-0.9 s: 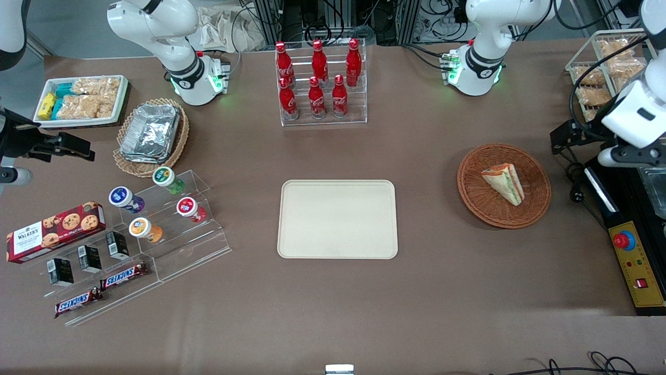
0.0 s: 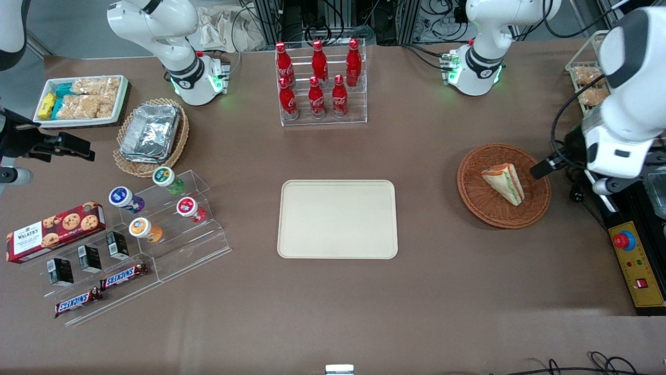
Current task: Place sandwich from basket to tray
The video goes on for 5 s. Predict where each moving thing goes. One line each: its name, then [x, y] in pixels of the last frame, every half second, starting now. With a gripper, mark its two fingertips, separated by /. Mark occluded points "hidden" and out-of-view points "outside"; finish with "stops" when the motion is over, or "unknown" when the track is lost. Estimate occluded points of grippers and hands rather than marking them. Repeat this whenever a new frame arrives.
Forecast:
triangular sandwich: [506, 182] [506, 182] [506, 182] [506, 182] [506, 182] [508, 180] [517, 170] [497, 172] [406, 209] [382, 234] [381, 234]
gripper: [535, 176]/[566, 158] [512, 180]/[531, 157] [509, 179]/[525, 158] [504, 178]/[518, 157] [498, 184]/[513, 166] [503, 181]/[509, 173] [530, 163]/[537, 158] [487, 156]/[497, 153] [399, 187]/[407, 187] [378, 215]/[386, 215] [371, 219]/[383, 219]

